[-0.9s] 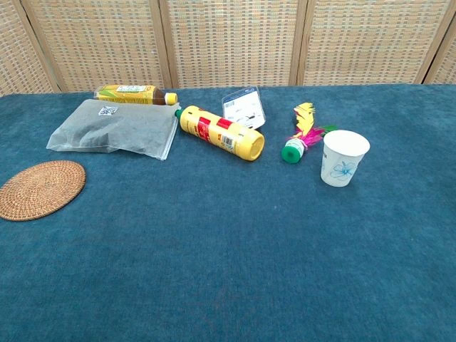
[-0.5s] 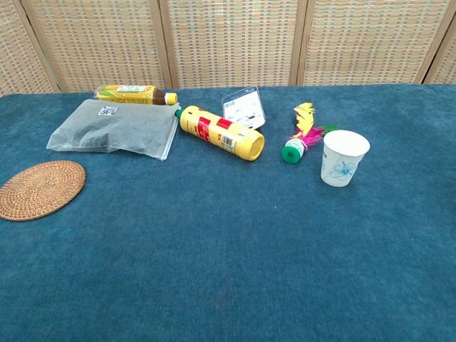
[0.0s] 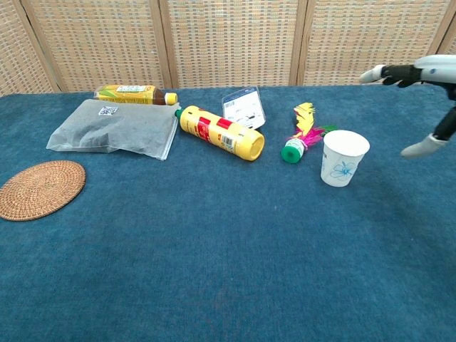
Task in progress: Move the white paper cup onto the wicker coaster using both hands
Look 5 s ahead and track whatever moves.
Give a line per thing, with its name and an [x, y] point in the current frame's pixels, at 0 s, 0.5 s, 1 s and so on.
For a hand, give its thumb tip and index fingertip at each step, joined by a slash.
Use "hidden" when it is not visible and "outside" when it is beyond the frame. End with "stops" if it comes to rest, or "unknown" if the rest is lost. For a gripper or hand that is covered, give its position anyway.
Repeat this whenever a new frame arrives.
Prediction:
white paper cup with blue flowers: [343, 158] [343, 158] [339, 159] [277, 161] [222, 178] [205, 182] [205, 182] [205, 182] [205, 182] [202, 182] [187, 165]
left robot hand: outside outside outside outside outside outside outside [76, 170]/[137, 88] [167, 183]/[230, 119] [183, 189]/[219, 147] [175, 174]/[201, 143]
right robot hand: [403, 154]/[361, 80] [352, 165]/[321, 110] [344, 168]/[326, 130] [284, 172]/[263, 133] [229, 189]/[211, 151] [228, 186]/[193, 124] [316, 145]/[270, 76] outside outside outside outside

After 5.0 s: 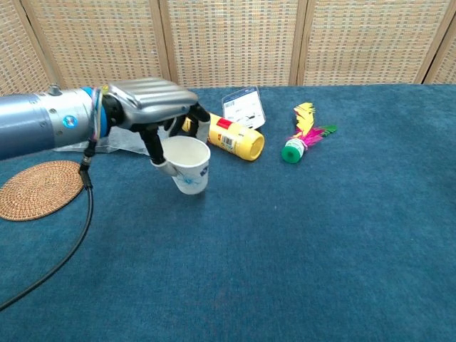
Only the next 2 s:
white paper cup with blue flowers: [187, 165] [63, 164] [17, 169] [27, 169] [28, 168]
left robot hand: [175, 174]/[201, 143] [50, 171]/[74, 139] [5, 175]/[26, 144] [4, 176]/[48, 124] outside

